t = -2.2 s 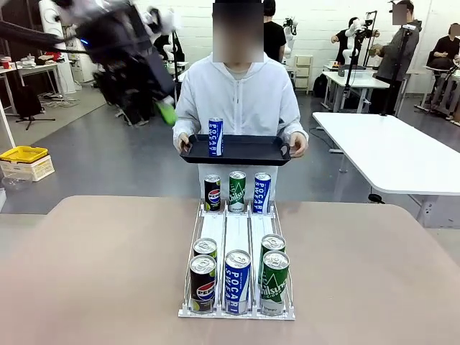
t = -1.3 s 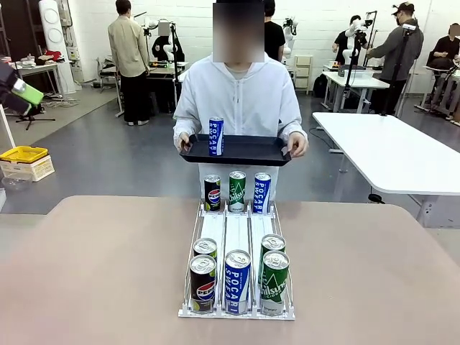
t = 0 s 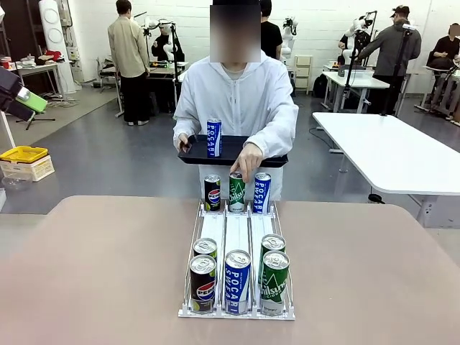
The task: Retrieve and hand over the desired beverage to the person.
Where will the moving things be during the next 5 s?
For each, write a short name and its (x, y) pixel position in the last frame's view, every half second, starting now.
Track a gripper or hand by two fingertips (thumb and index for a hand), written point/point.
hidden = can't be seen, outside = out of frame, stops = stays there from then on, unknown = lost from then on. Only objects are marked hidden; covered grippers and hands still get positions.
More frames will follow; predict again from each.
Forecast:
green Chilsung Cider can: (237, 191) (239, 171) (244, 128) (242, 124) (240, 134) (237, 171) (236, 188) stops
hand on the right: (231, 172)/(246, 180) (232, 152)/(248, 160) (239, 103)/(256, 112) (237, 99)/(254, 109) (234, 110)/(252, 119) (230, 151)/(247, 160) (230, 166)/(246, 176) (251, 158)/(264, 169) (281, 146)/(285, 157) stops
robot's right gripper: outside outside outside outside outside outside outside outside outside (396, 196)/(359, 187) (348, 232)/(306, 226)

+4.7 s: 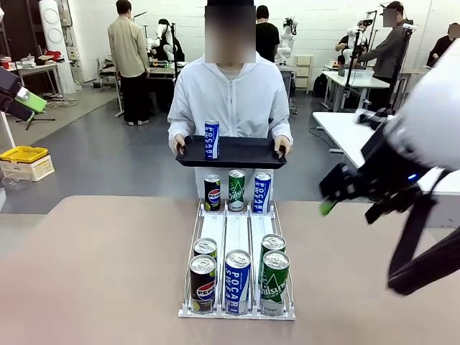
blue Pocari Sweat can: (211, 140) (217, 137) stops
hand on the left: (183, 145)/(181, 152) (188, 142)/(186, 149) (190, 140)/(188, 148) stops
robot's right gripper: (367, 222)/(325, 213) (342, 225)/(300, 218) (340, 225)/(299, 218) (337, 229)/(295, 224) (312, 263)/(270, 265) (310, 263)/(268, 264) (304, 267)/(262, 266) (303, 269)/(261, 268) (302, 270)/(260, 268) (287, 272)/(275, 272) (285, 272)/(275, 272)

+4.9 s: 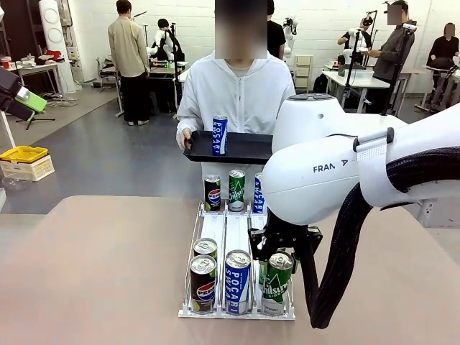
black serving tray: (239, 147) (238, 147) (238, 147) (237, 144) (237, 145) (236, 149) (236, 172) (233, 177) (232, 178) (234, 178) (235, 177)
blue Pocari Sweat can: (219, 134) (219, 134) (218, 134) (218, 132) (216, 131) (211, 132) (208, 155) (204, 161) (203, 162) (205, 161) (207, 159)
green Chilsung Cider can: (277, 283) (275, 278) (276, 228) (286, 167) (292, 130) stops
green Chilsung Cider can: (272, 264) (272, 265) (274, 283) stops
hand on the left: (190, 138)/(188, 147) (189, 138)/(188, 147) (188, 137)/(187, 146) (187, 135)/(186, 144) (183, 135)/(181, 144) (173, 137)/(172, 147) (167, 156)/(168, 171) (161, 162)/(162, 177) (159, 164)/(161, 179) (161, 162)/(163, 177) (163, 160)/(164, 175)
hand on the right: outside outside outside outside outside (305, 141)/(305, 152) (307, 162)/(307, 177) (304, 167)/(304, 184) (303, 168)/(303, 185) (306, 167)/(305, 184) (309, 166)/(307, 184)
robot's right gripper: (281, 273)/(279, 273) (291, 269)/(266, 270) (298, 214)/(265, 214) (310, 125)/(277, 123) (313, 113)/(285, 113) stops

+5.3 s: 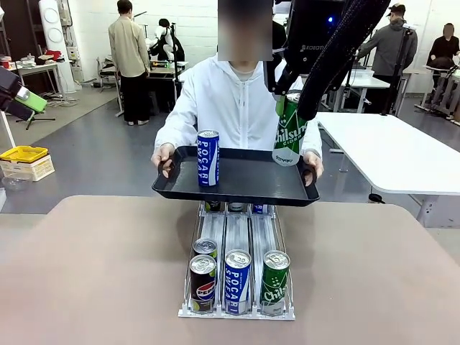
black serving tray: (236, 176) (235, 176) (235, 177) (236, 177) (236, 178) (235, 179) (234, 176) (234, 156) (233, 141) (258, 136) (291, 132)
blue Pocari Sweat can: (208, 158) (208, 158) (208, 158) (208, 159) (209, 161) (208, 163) (208, 160) (209, 140) (211, 126) (242, 123) (280, 121)
green Chilsung Cider can: (291, 130) (282, 133) (272, 136) (269, 152) (266, 169) (264, 174) (262, 171) (261, 148) (257, 132) (283, 125) (318, 120)
hand on the left: (164, 159)/(165, 174) (164, 159)/(165, 174) (164, 159)/(165, 174) (165, 160)/(166, 175) (166, 161)/(167, 176) (165, 163)/(167, 178) (165, 160)/(167, 175) (169, 142)/(170, 154) (175, 128)/(176, 139) (208, 127)/(210, 138) (246, 129)/(251, 141)
hand on the right: (311, 165)/(308, 184) (312, 165)/(308, 184) (313, 166)/(308, 185) (312, 167)/(307, 185) (312, 167)/(307, 186) (310, 168)/(305, 187) (309, 164)/(304, 183) (303, 146)/(301, 162) (293, 132)/(292, 145) (299, 123)/(301, 133) (310, 116)/(315, 121)
robot's right gripper: (311, 114)/(283, 115) (302, 123)/(276, 123) (289, 125)/(266, 125) (278, 157)/(257, 157) (281, 159)/(256, 160) (284, 158)/(252, 161) (286, 157)/(253, 160) (316, 104)/(275, 105) (389, 141)/(344, 140) (408, 159)/(362, 157) (406, 157)/(360, 156)

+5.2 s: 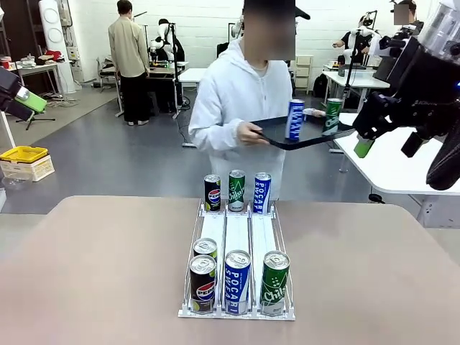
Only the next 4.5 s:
black serving tray: (303, 131) (329, 134) (355, 137) (377, 143) (395, 153) (401, 157) stops
blue Pocari Sweat can: (295, 120) (328, 124) (360, 129) (388, 136) (409, 146) (414, 150) stops
green Chilsung Cider can: (331, 118) (350, 120) (369, 122) (387, 127) (404, 136) (409, 141) stops
hand on the left: (262, 129)/(267, 142) (309, 138)/(311, 148) (356, 146)/(355, 154) (395, 157)/(391, 163) (421, 170)/(417, 178) (426, 174)/(424, 181) (423, 174)/(424, 181) stops
hand on the right: (314, 113)/(321, 116) (327, 117)/(332, 120) (339, 121)/(344, 125) (353, 126)/(358, 130) (370, 133)/(373, 138) (374, 137)/(378, 142) stops
robot's right gripper: (407, 156)/(361, 155) outside/(450, 97) outside outside outside outside stops

